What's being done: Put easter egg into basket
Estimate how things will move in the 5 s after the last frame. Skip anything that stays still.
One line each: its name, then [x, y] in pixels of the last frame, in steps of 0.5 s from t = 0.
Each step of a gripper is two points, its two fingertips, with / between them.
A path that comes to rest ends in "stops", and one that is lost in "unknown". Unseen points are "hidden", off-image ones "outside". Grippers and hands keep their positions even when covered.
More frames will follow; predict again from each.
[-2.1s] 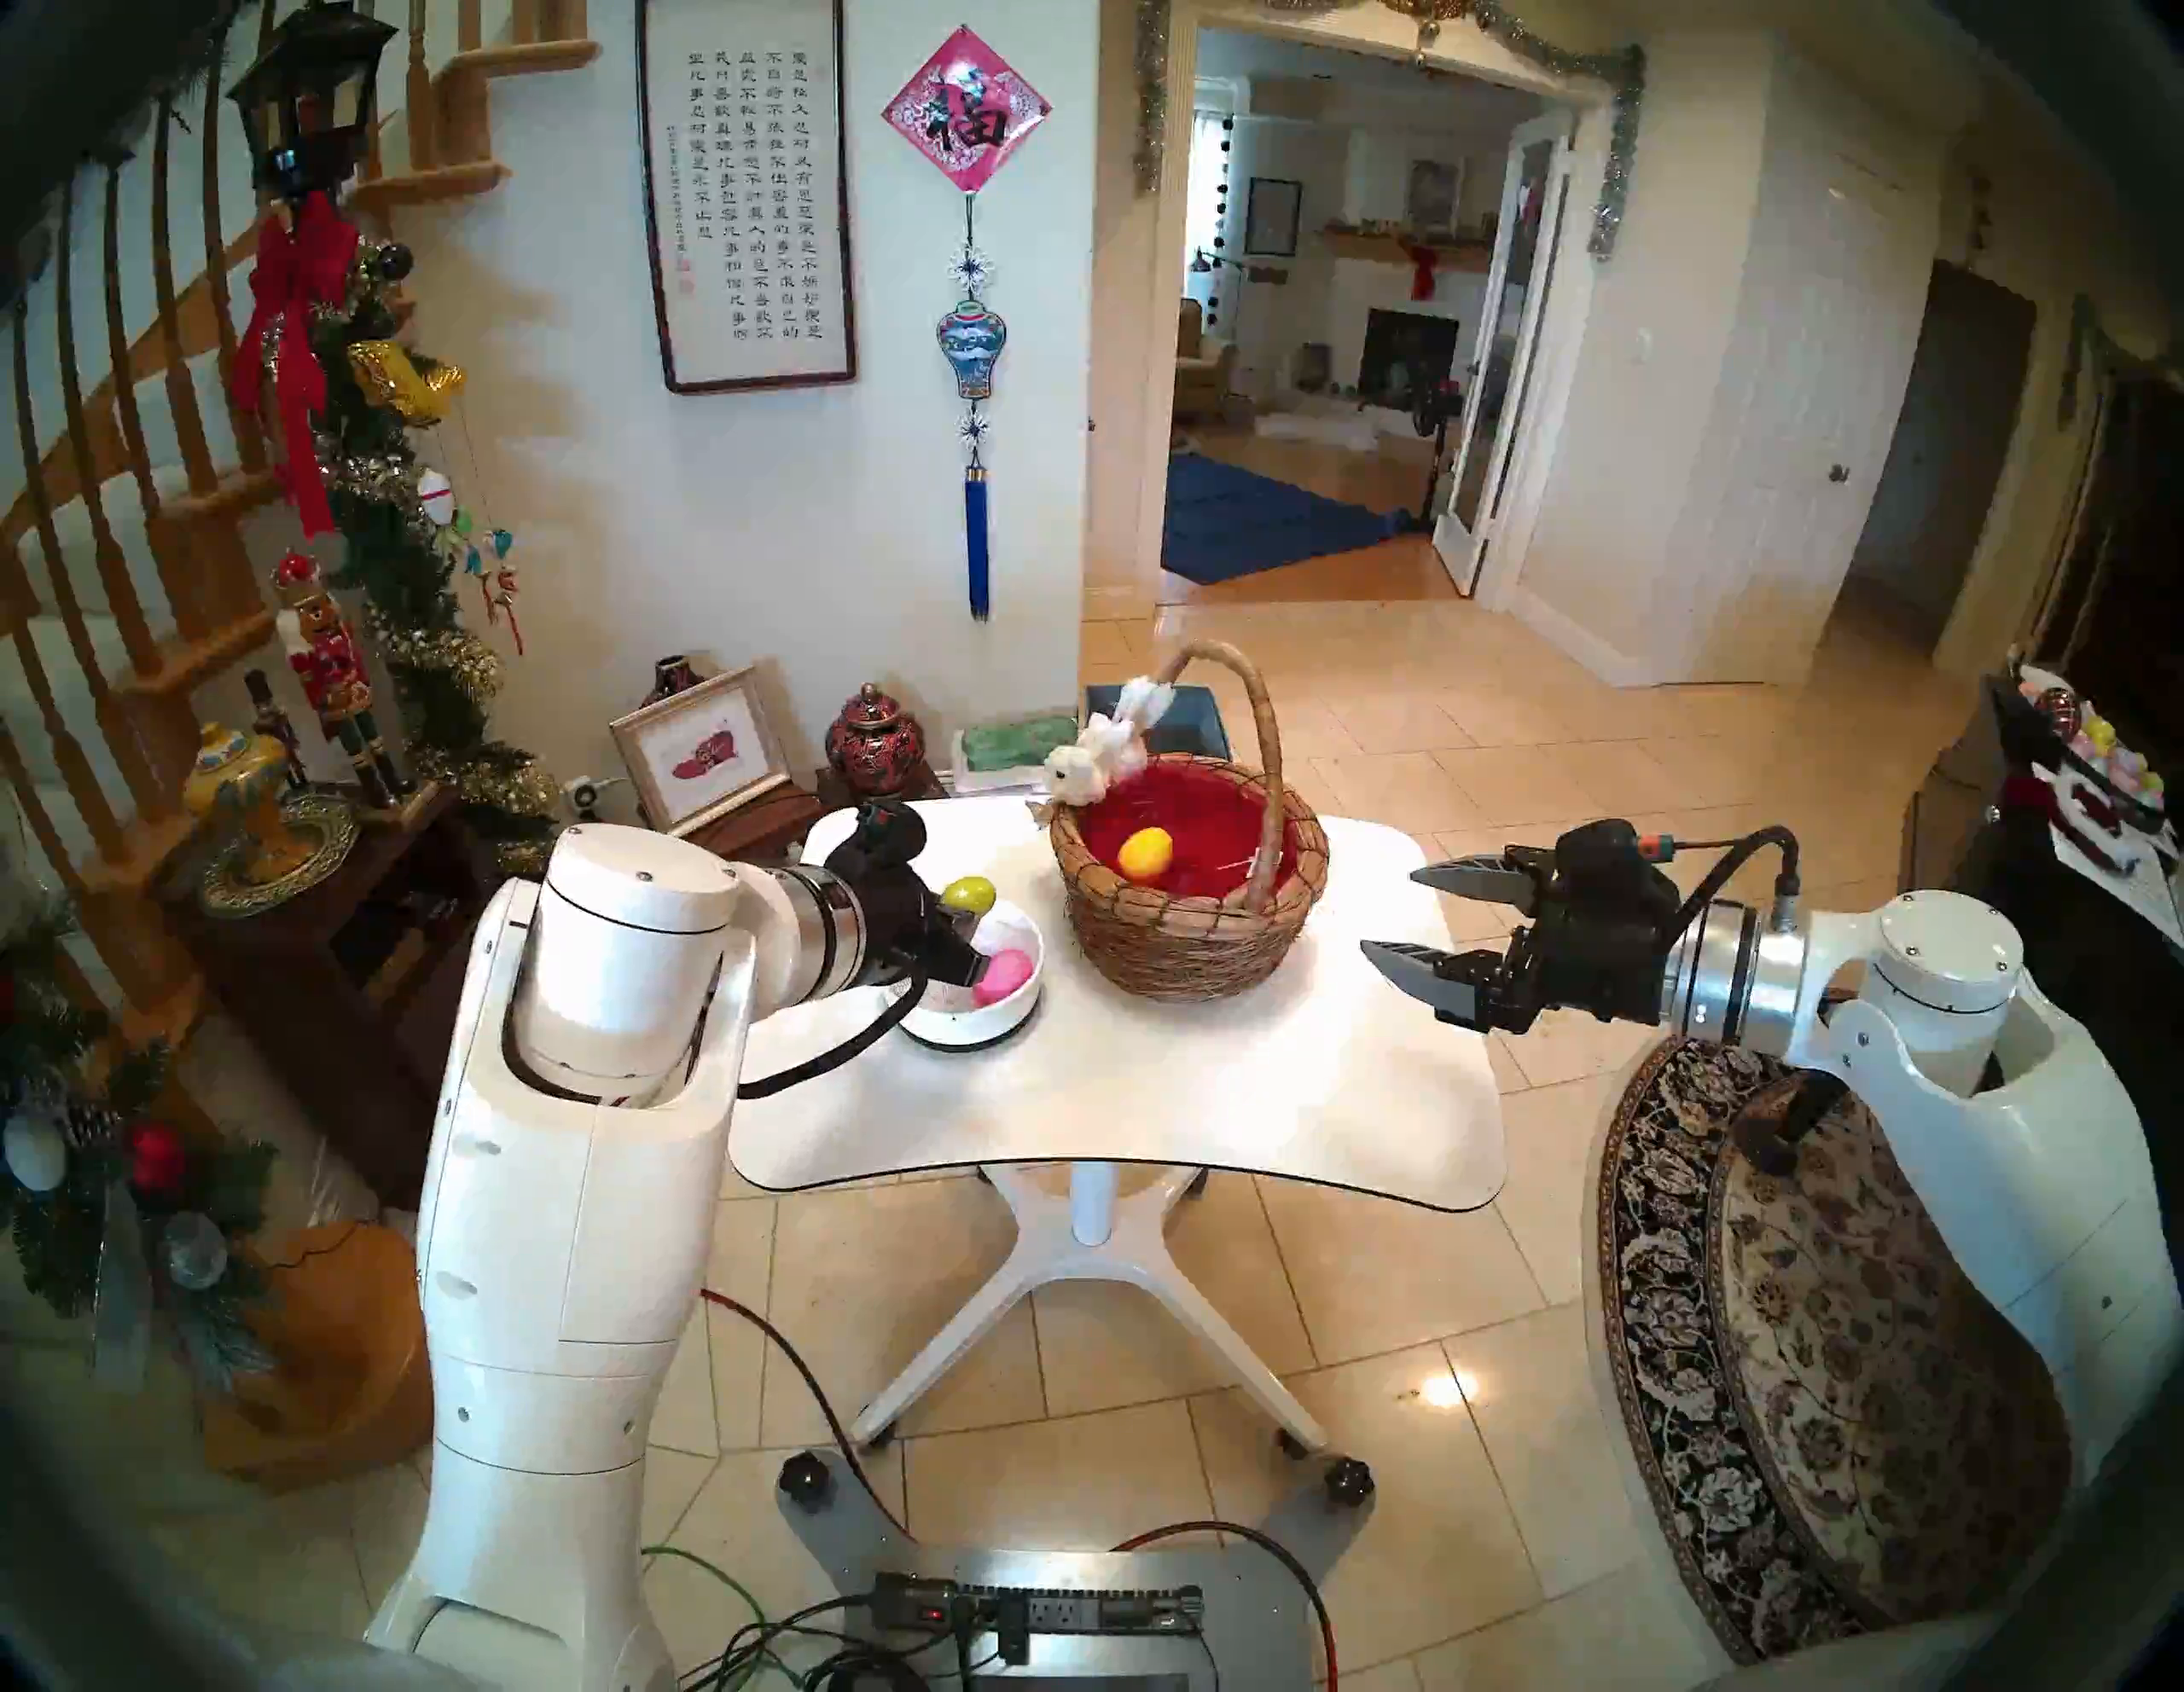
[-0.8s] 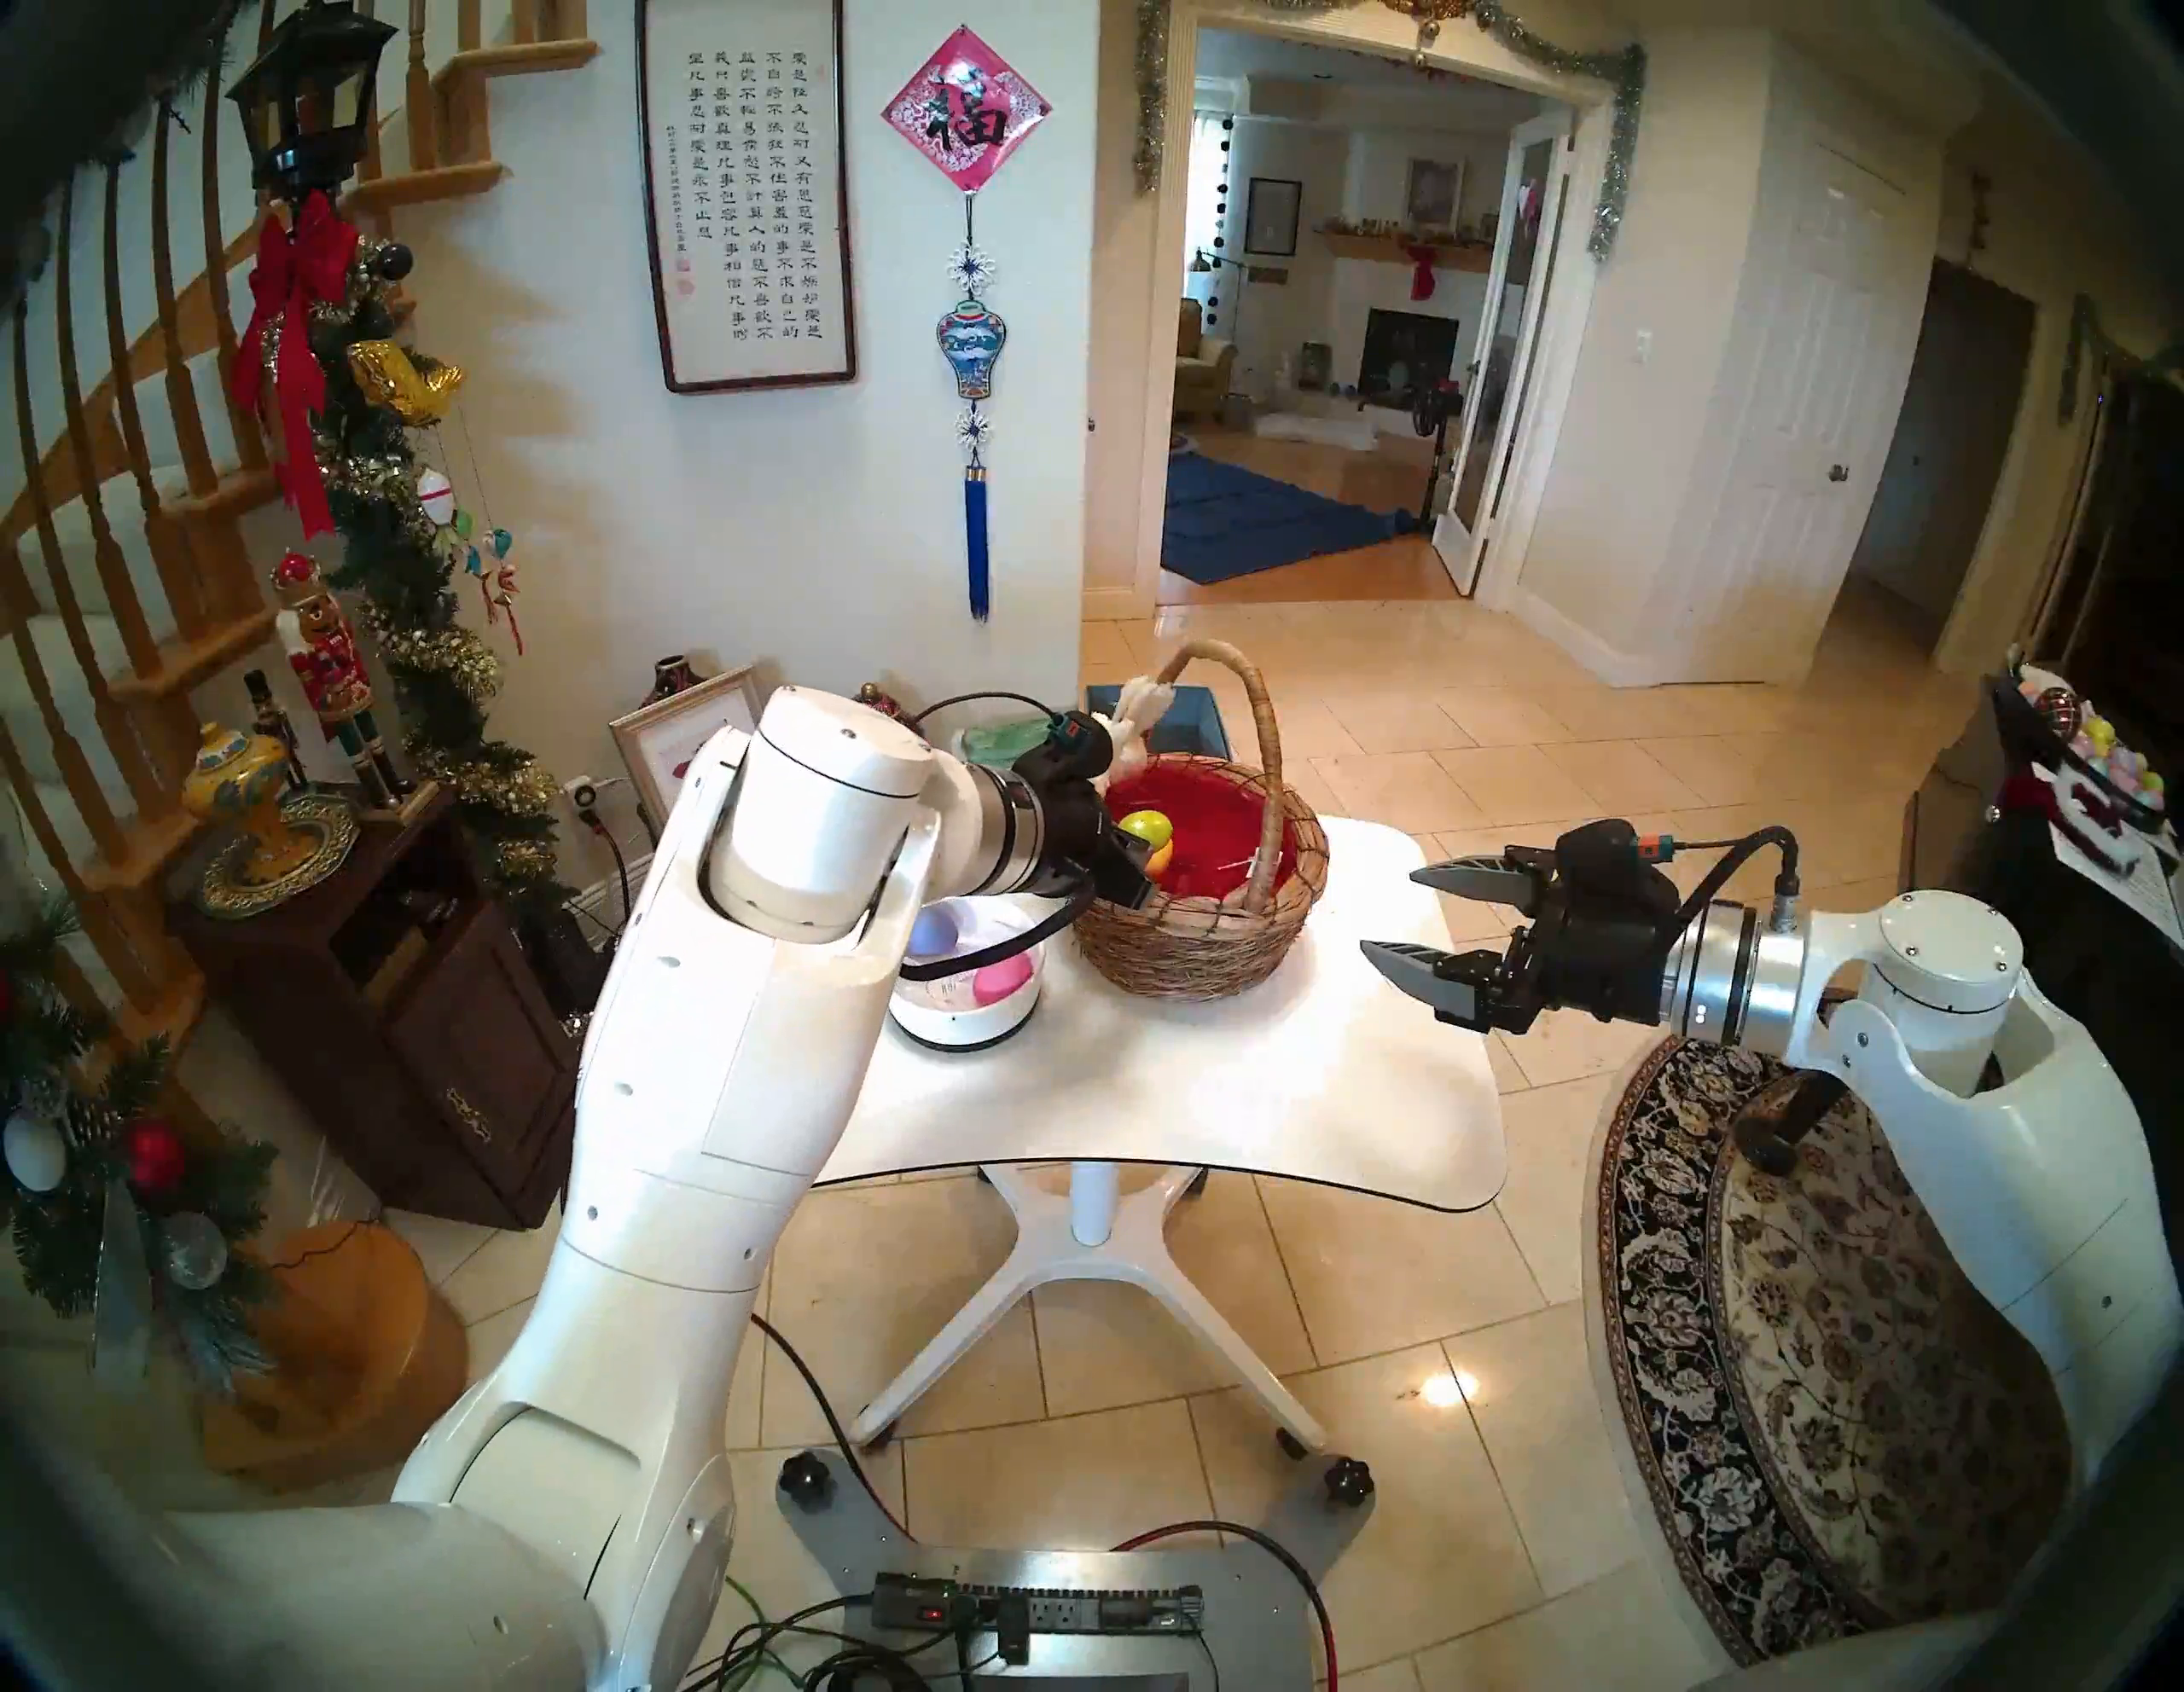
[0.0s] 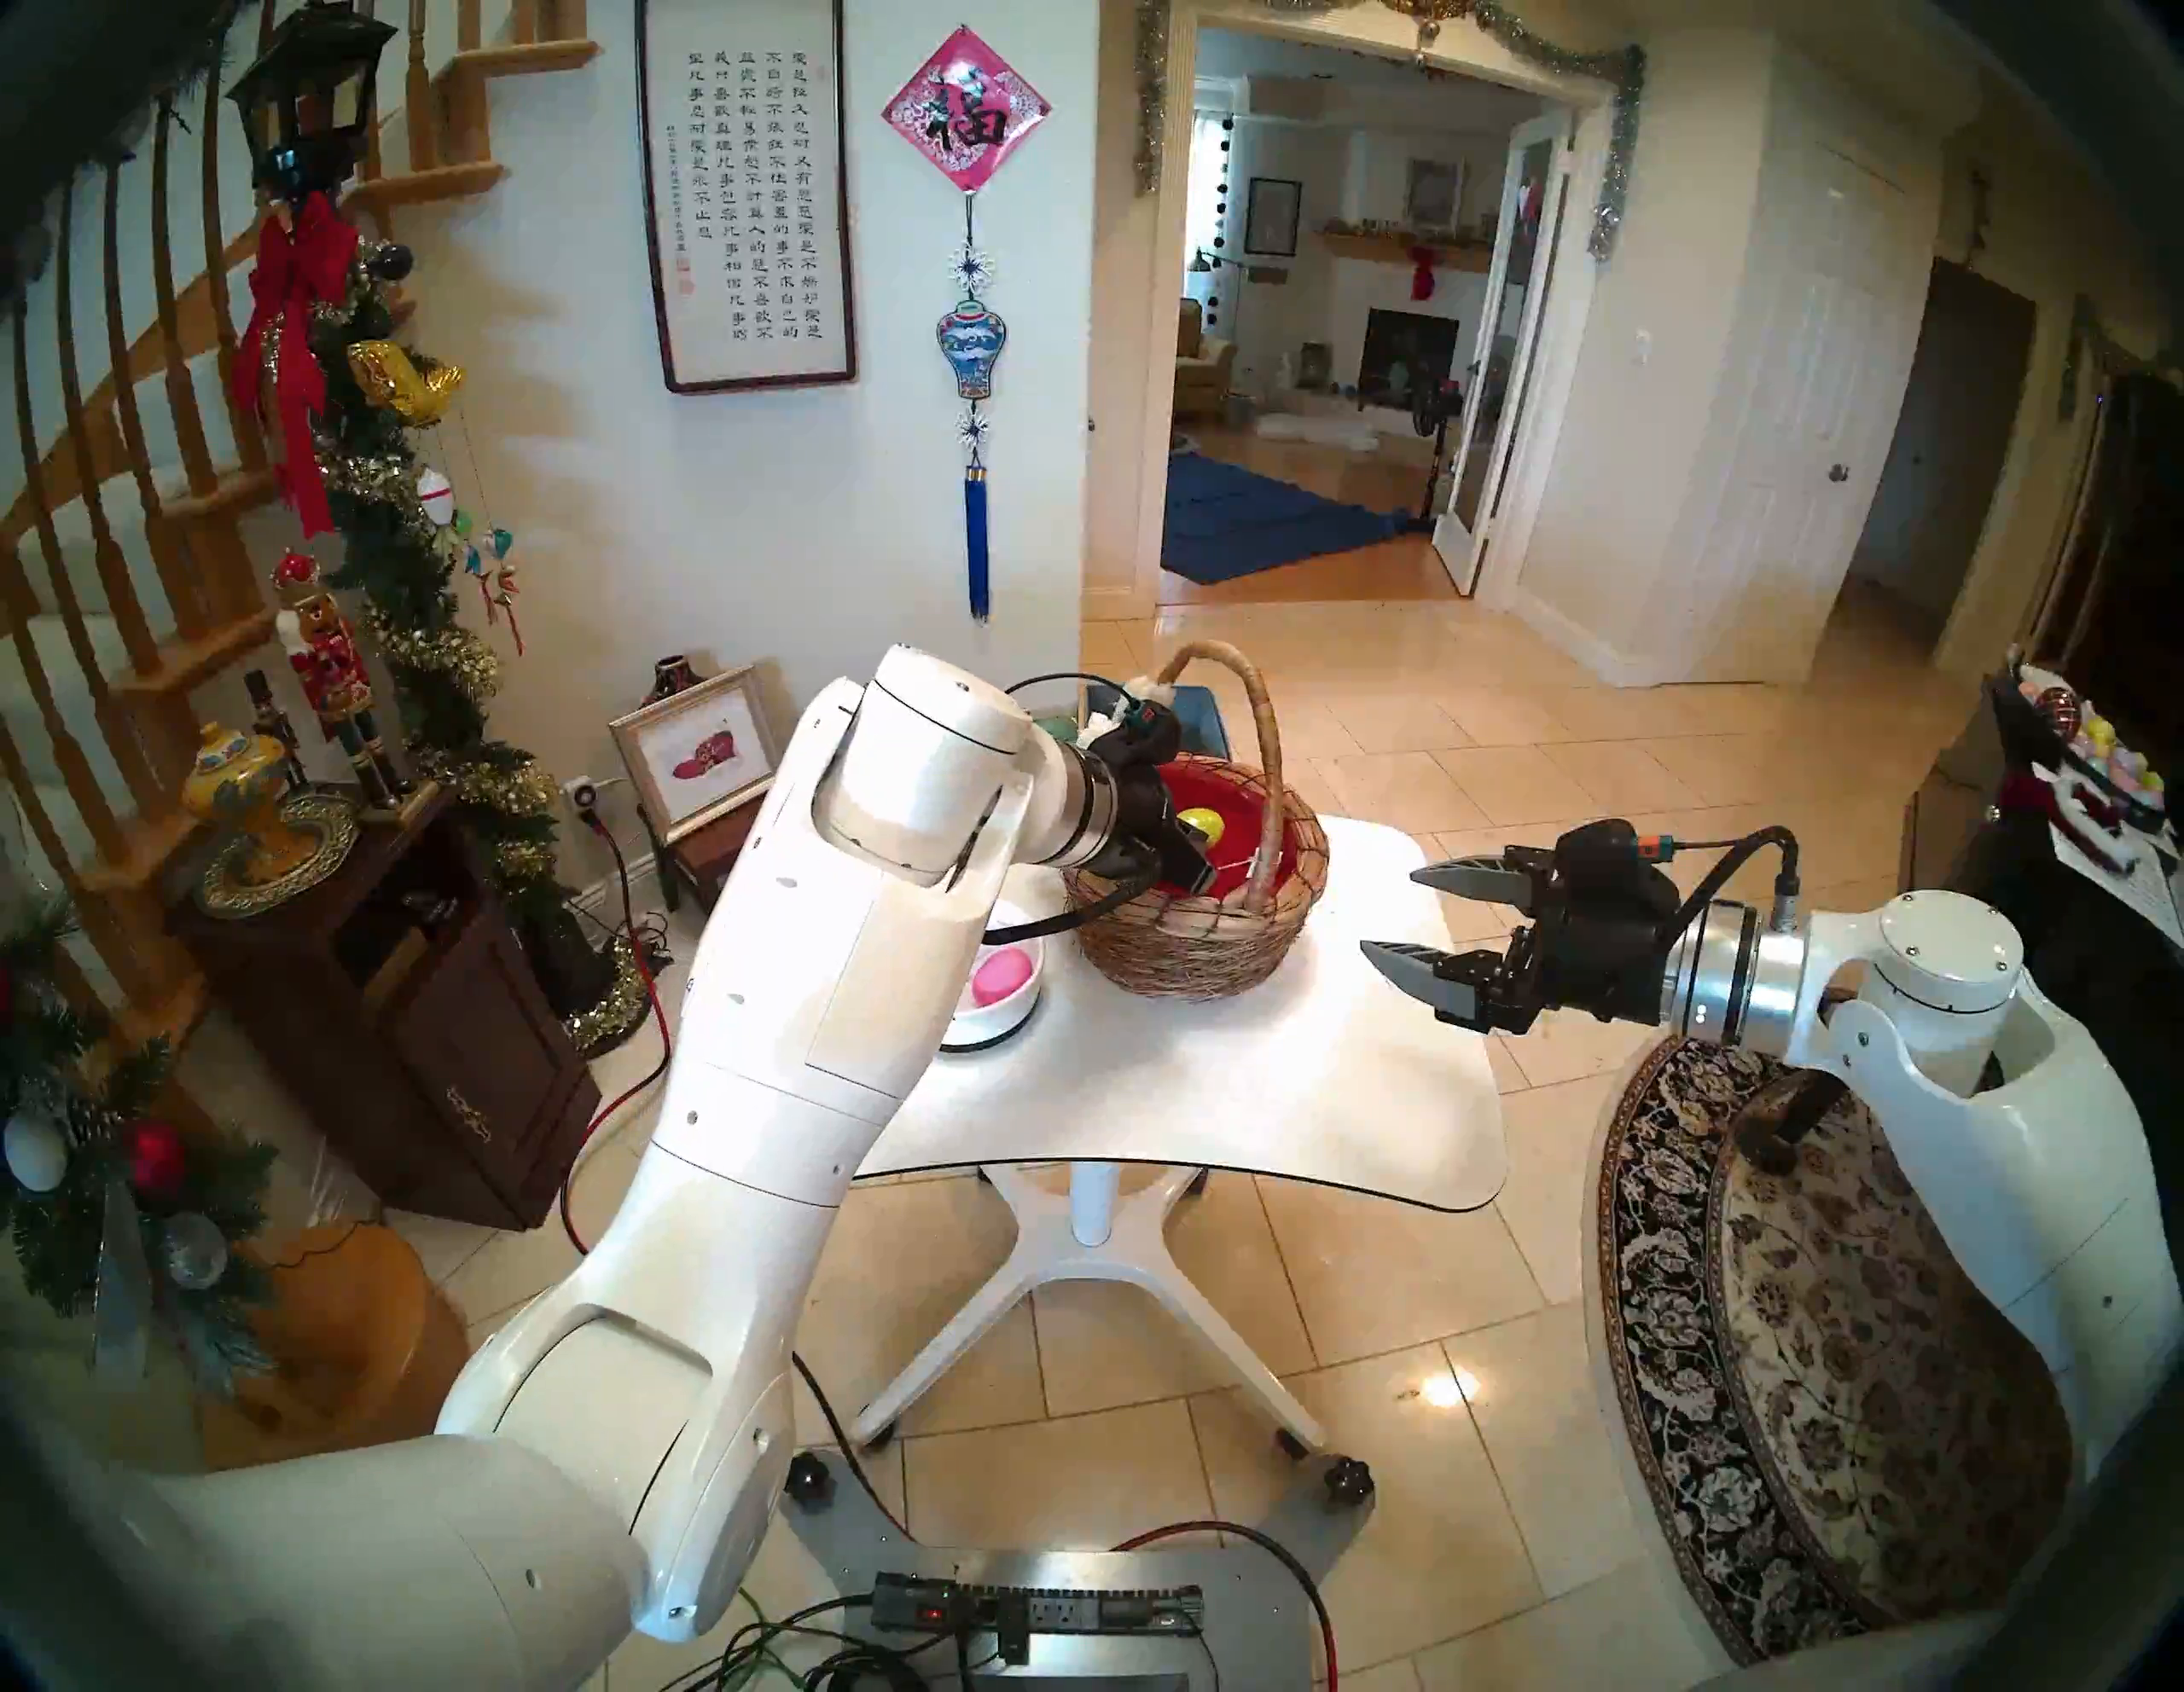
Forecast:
robot's left gripper: [1149, 818]/[1181, 840] [1124, 784]/[1198, 835] [1065, 742]/[1145, 792] [1001, 769]/[1081, 820] [928, 841]/[1004, 895] [924, 896]/[992, 956] [925, 912]/[983, 965] [932, 892]/[988, 944] stops

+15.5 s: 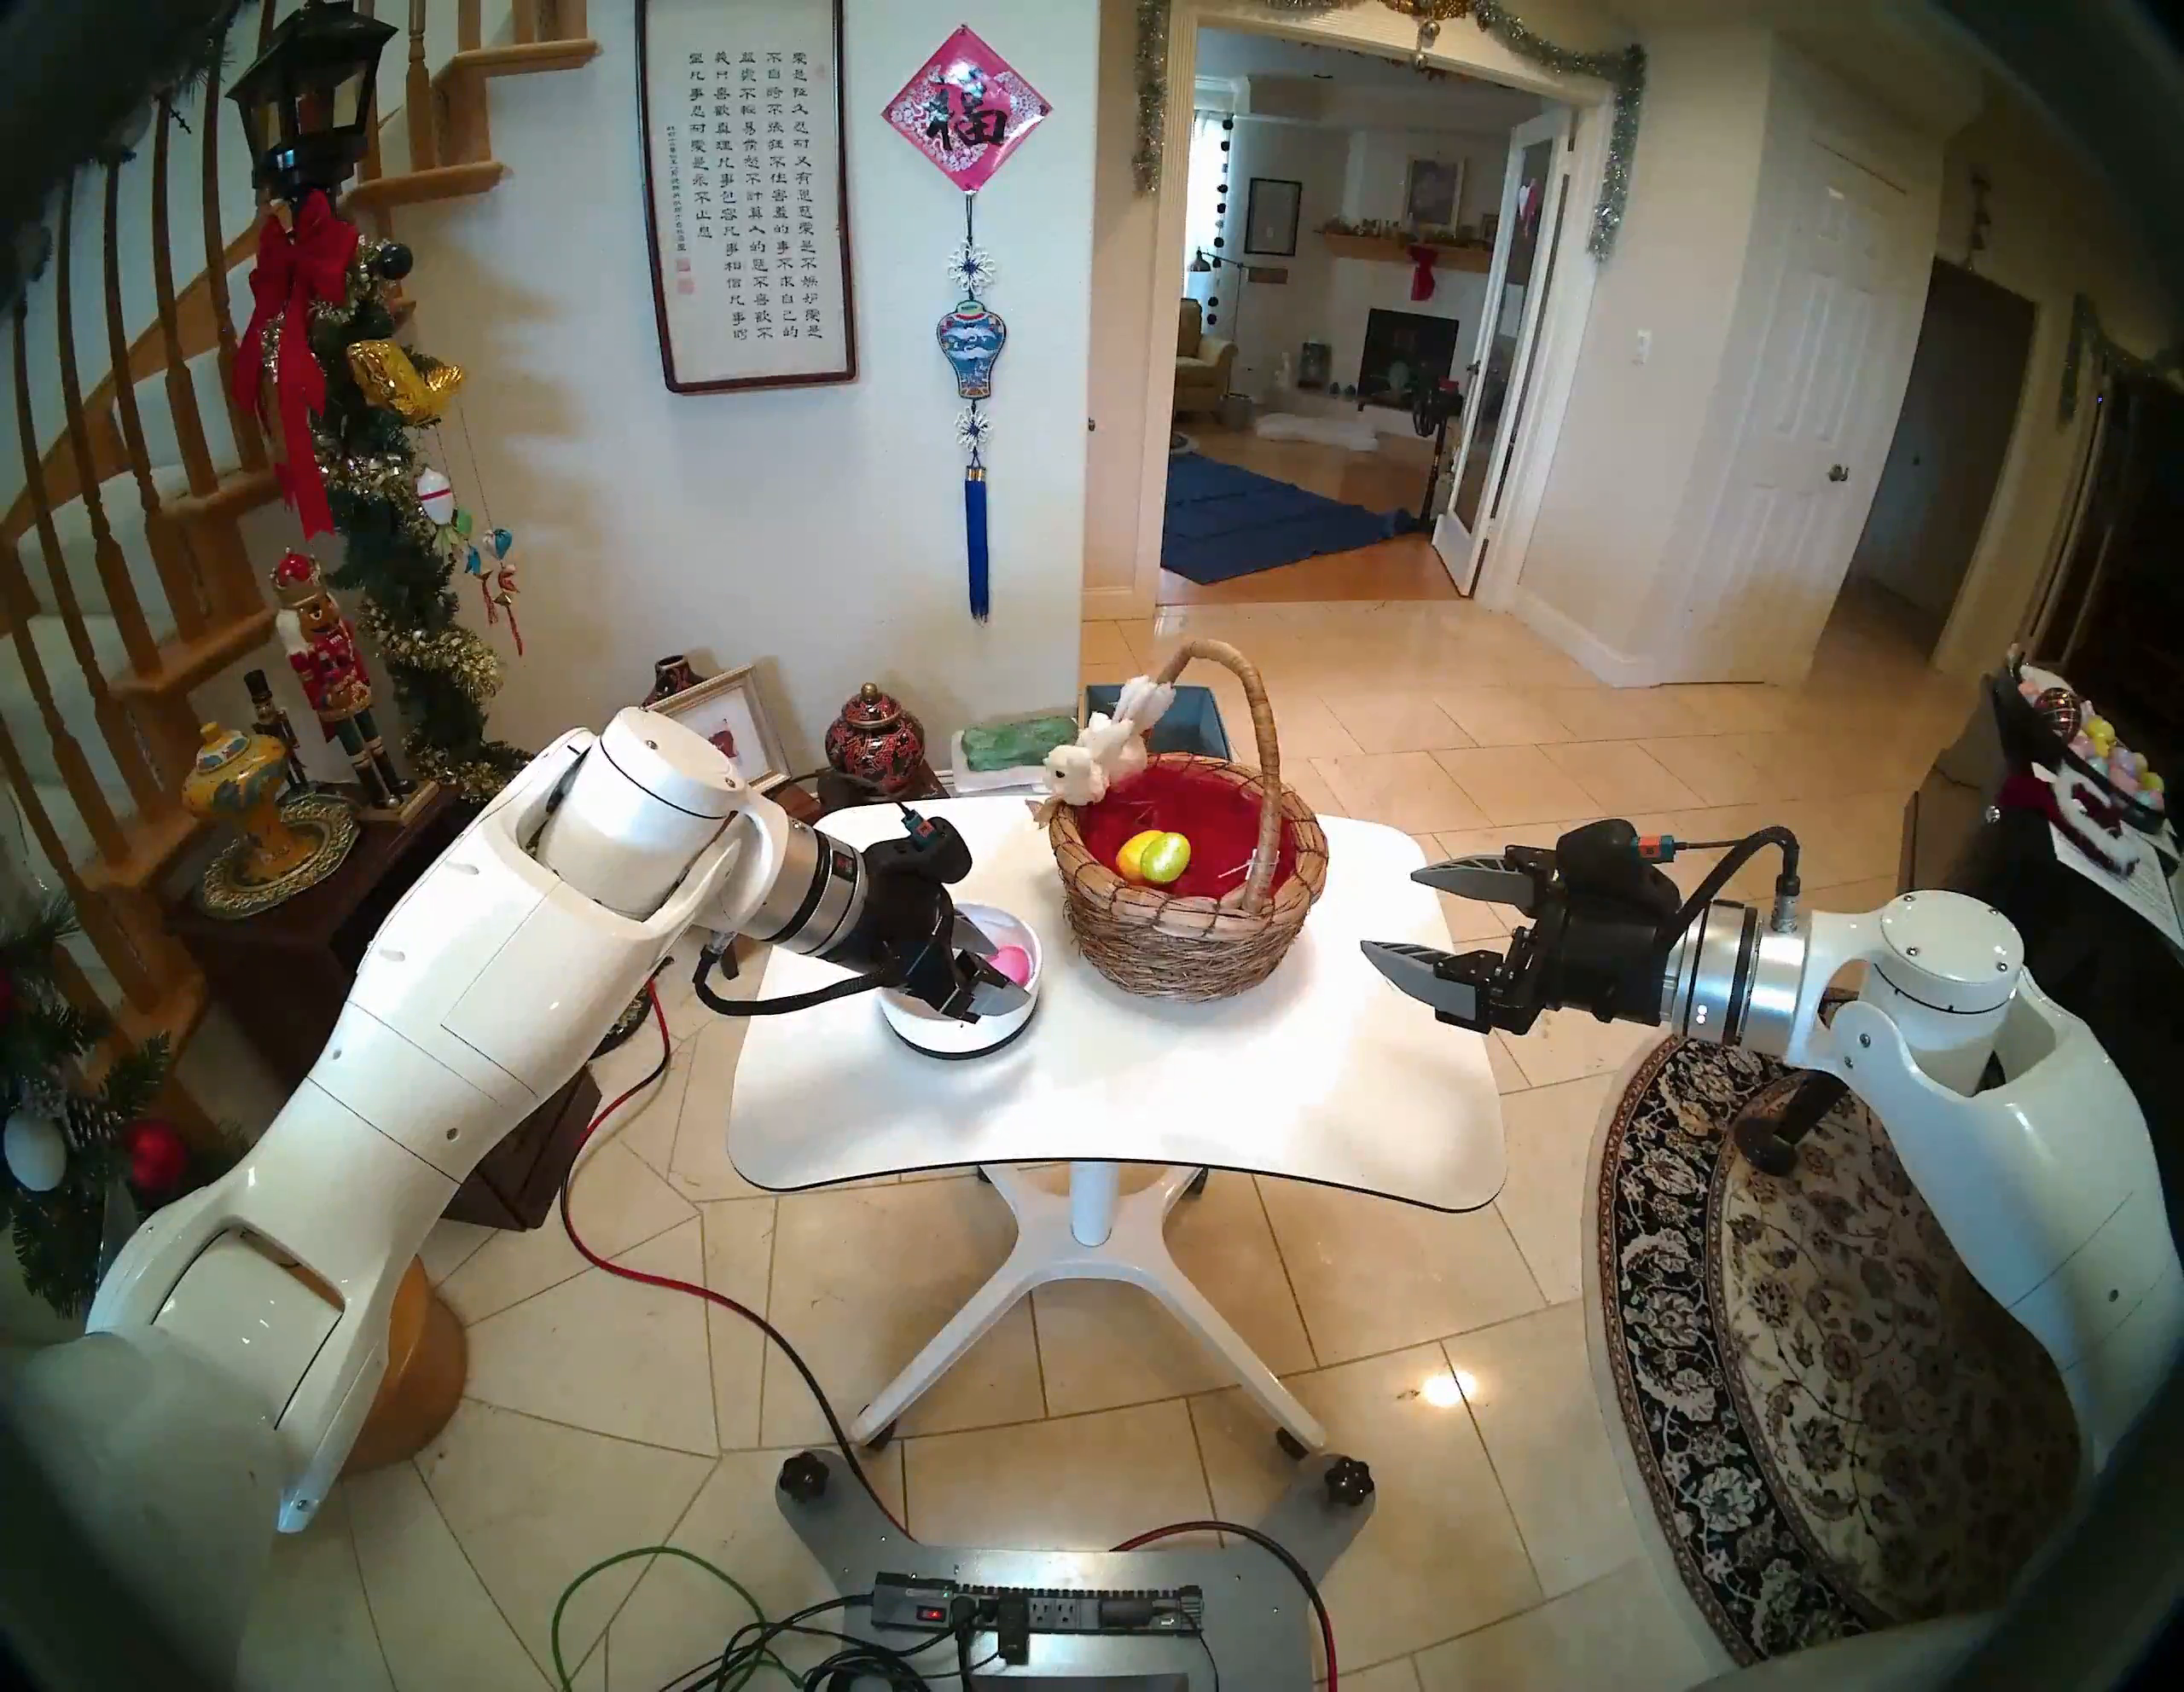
pink easter egg: [1000, 972] [1000, 971] [1000, 969] [998, 971] [996, 972] [996, 972] [996, 972] [998, 972] [995, 945] [988, 922] [981, 943]
robot's left gripper: [960, 932]/[993, 979] [958, 932]/[991, 979] [956, 929]/[989, 977] [954, 929]/[988, 977] [943, 934]/[978, 978] [947, 931]/[982, 976] [948, 931]/[980, 976] [948, 935]/[978, 978] [952, 932]/[972, 958] [935, 892]/[957, 915] [929, 893]/[950, 918]

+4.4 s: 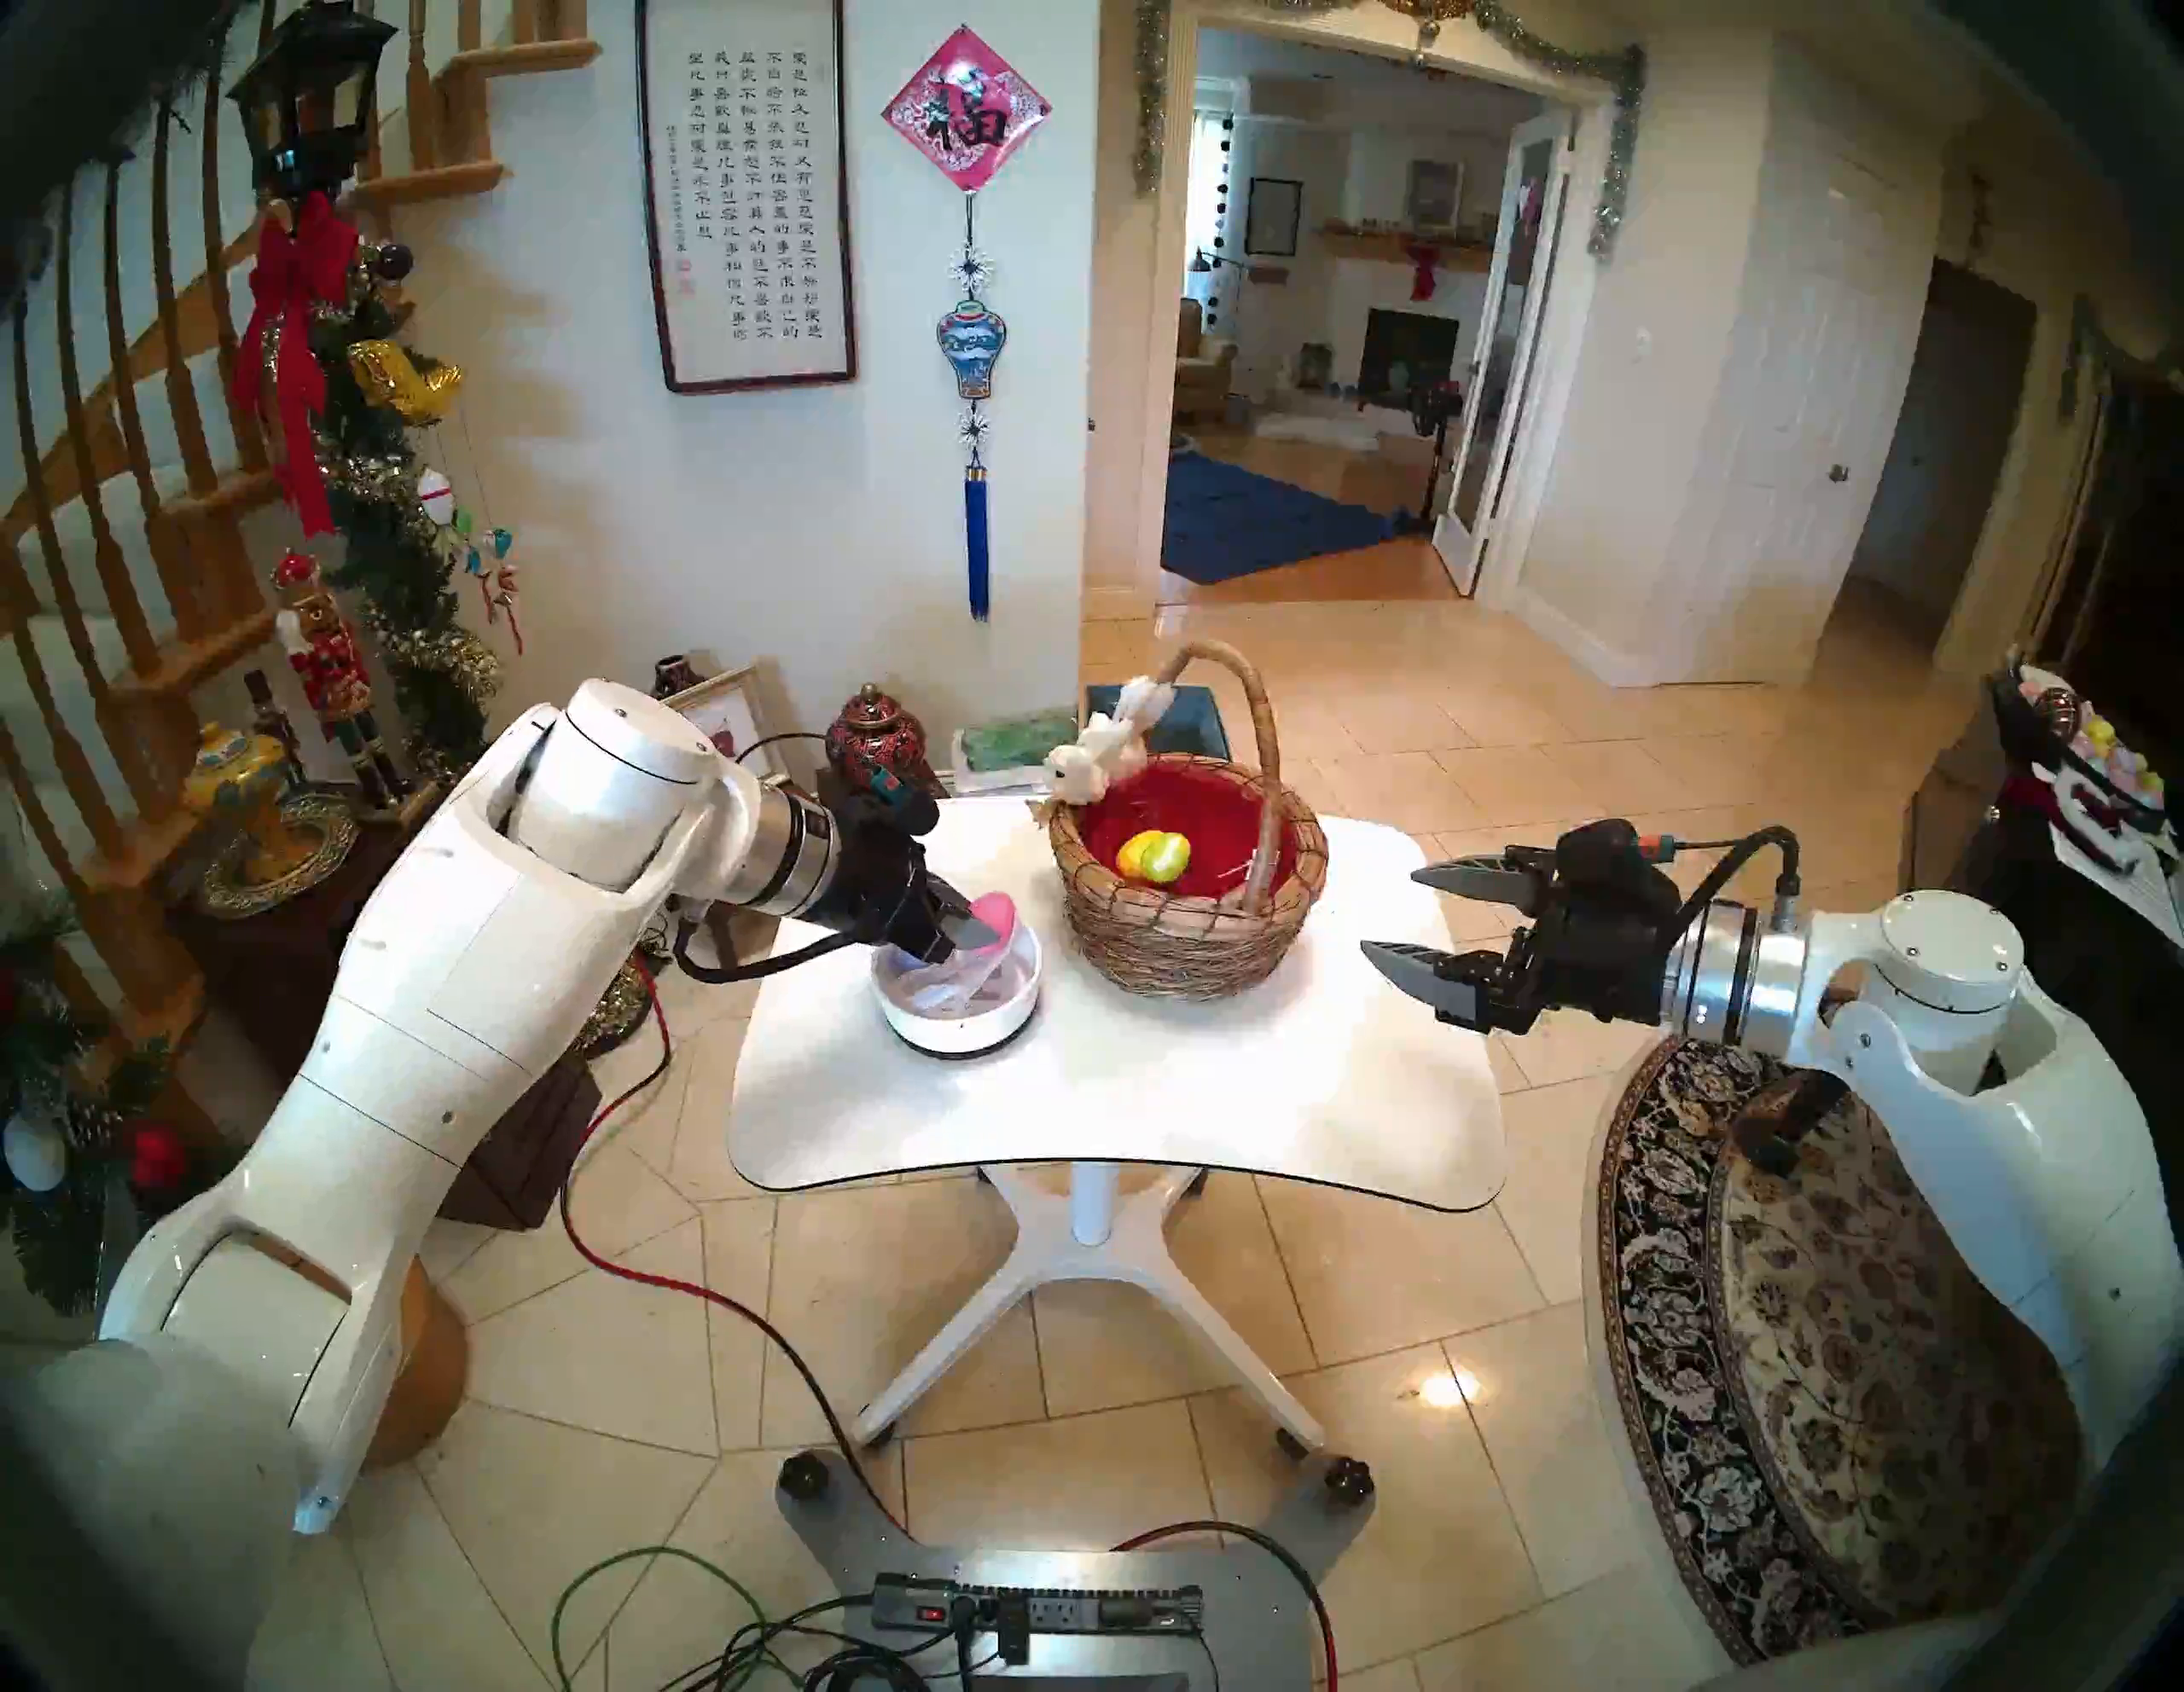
pink easter egg: [990, 918] [982, 938] [973, 956] [962, 948] [970, 902] [1013, 874] [1061, 846] [1108, 818] [1153, 793] [1183, 781] [1198, 779]
robot's left gripper: [940, 899]/[961, 922] [929, 890]/[950, 914] [924, 931]/[943, 958] [907, 923]/[928, 952] [907, 881]/[931, 907] [952, 855]/[977, 880] [1016, 825]/[1043, 848] [1052, 785]/[1081, 806] [1103, 760]/[1132, 779] [1134, 745]/[1163, 764] [1159, 741]/[1189, 764]

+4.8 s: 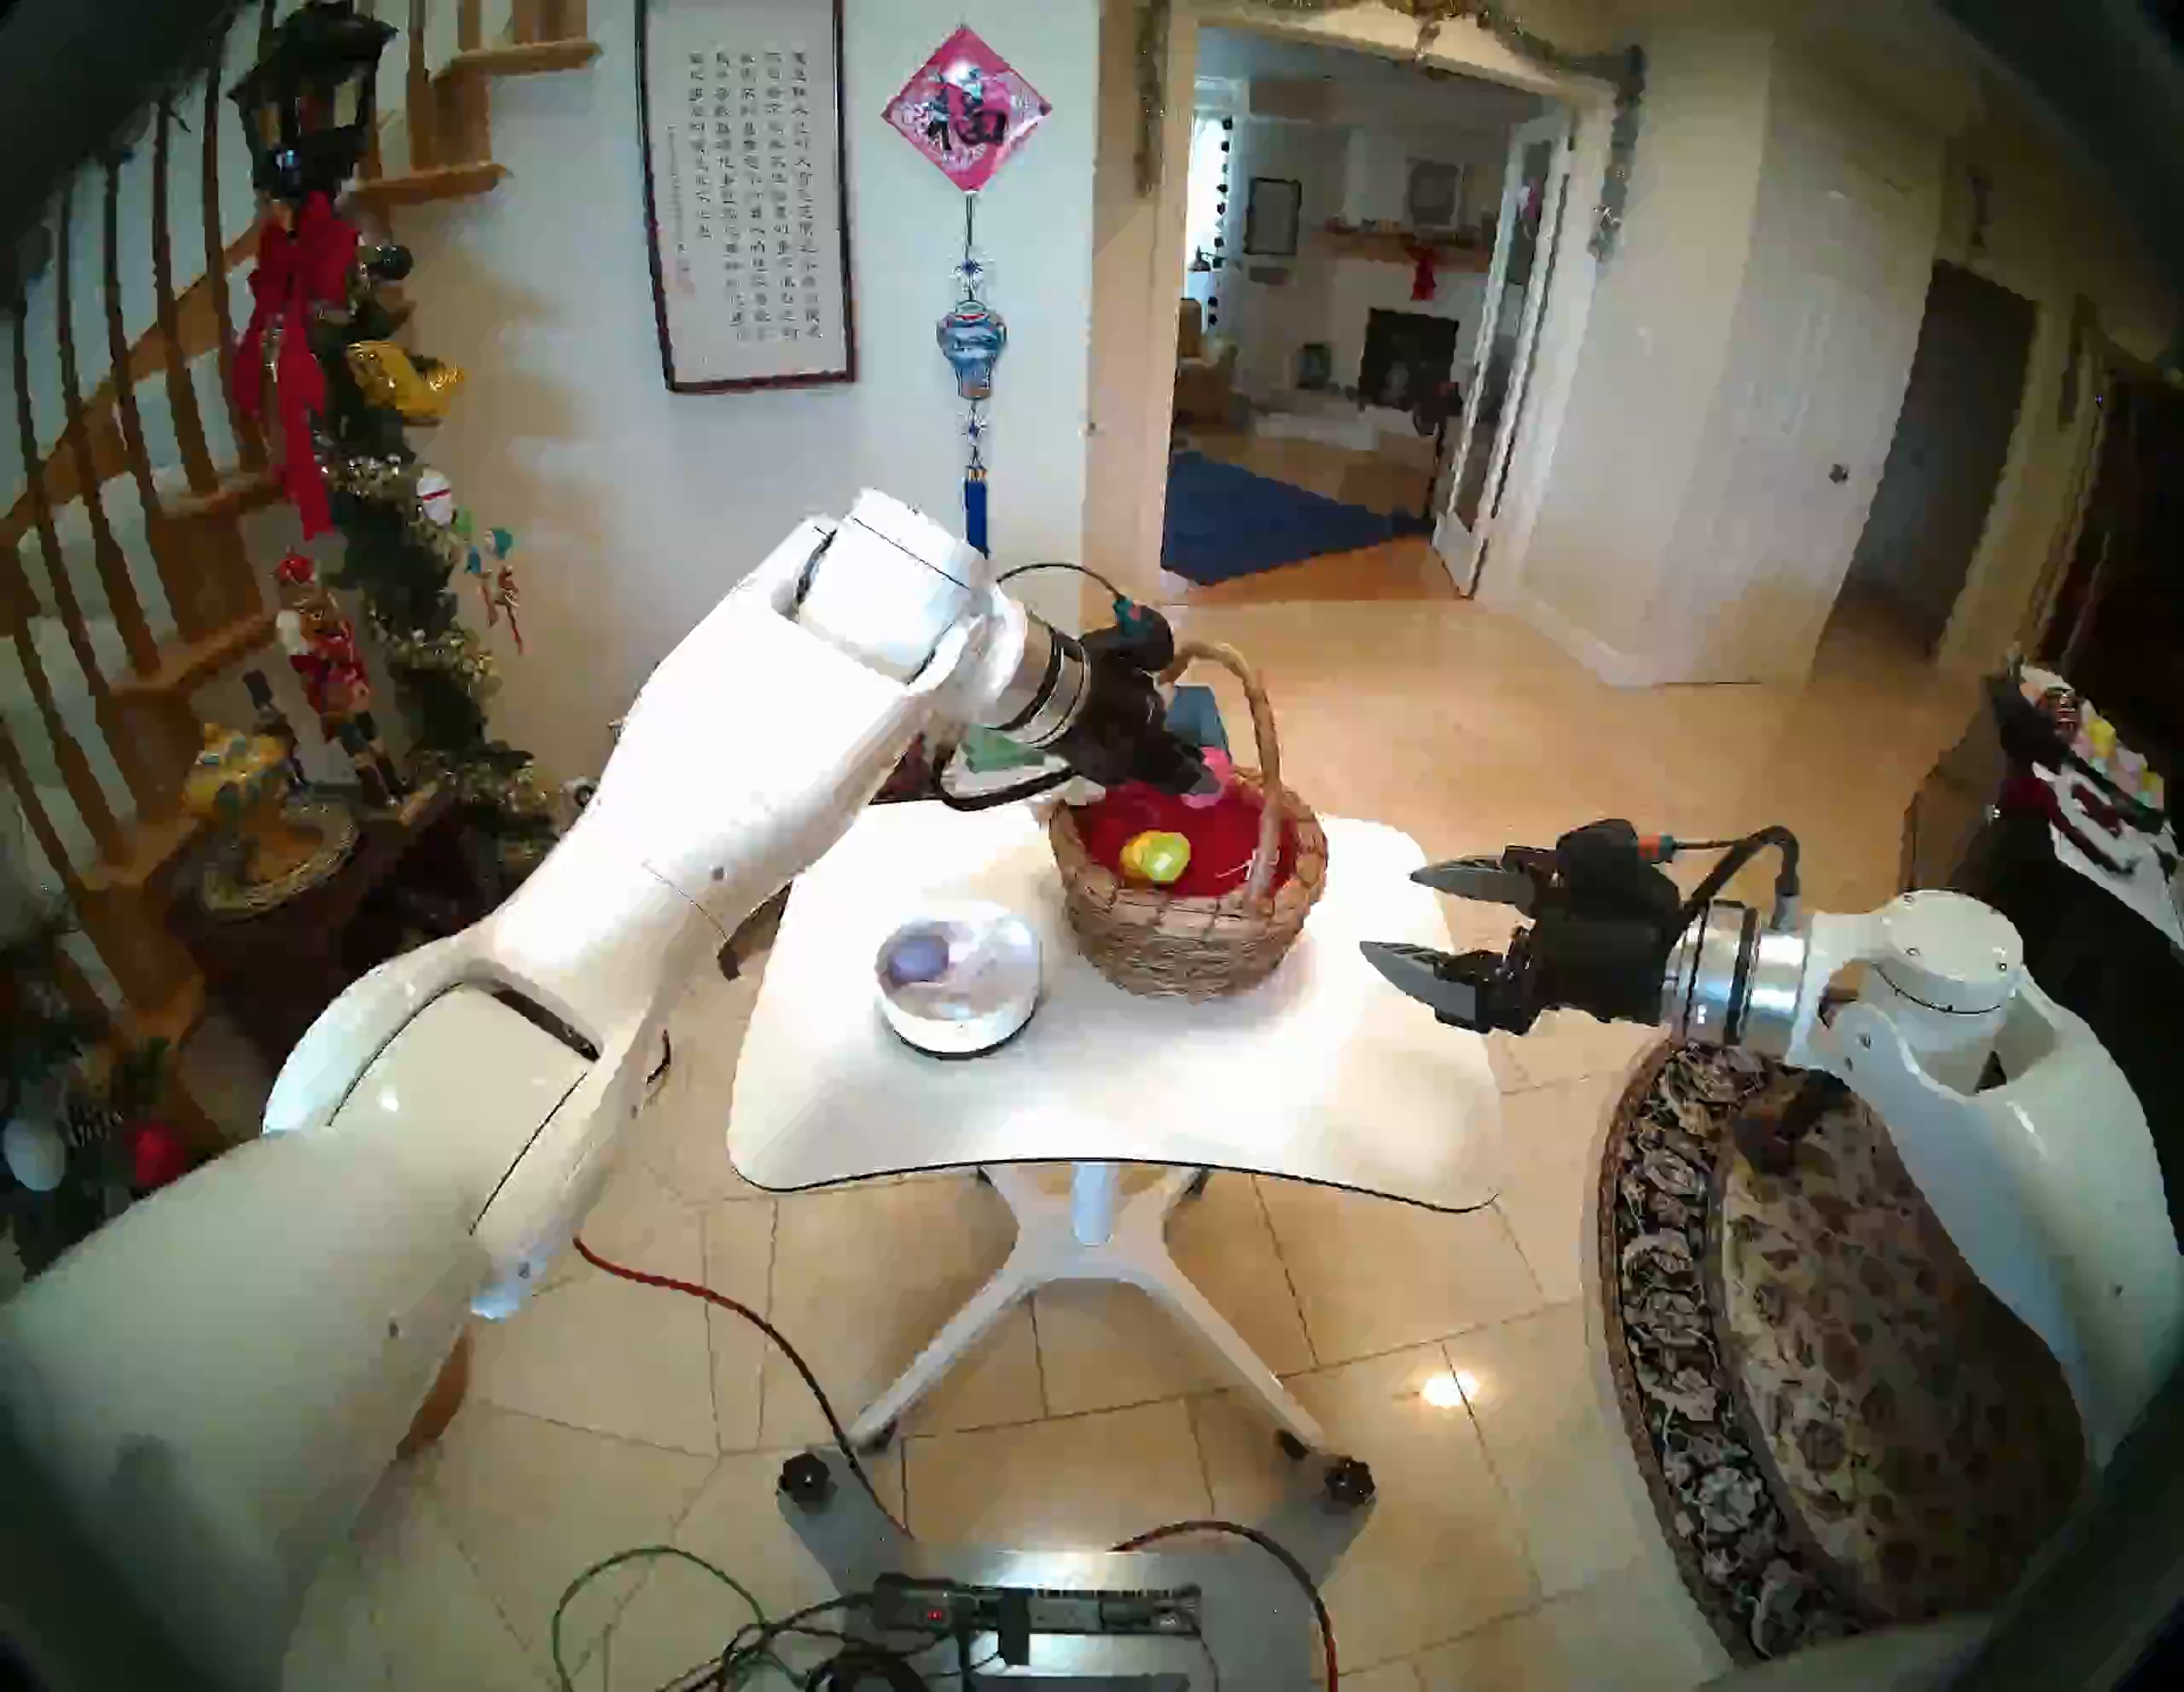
robot's left gripper: [1153, 744]/[1183, 766] [1148, 751]/[1178, 775] [1144, 773]/[1173, 798] [1141, 767]/[1201, 816] [1129, 753]/[1192, 802] [1051, 729]/[1115, 770] [955, 712]/[1023, 756] [859, 769]/[928, 820] [812, 856]/[879, 913] [806, 901]/[876, 963] [852, 927]/[925, 987]

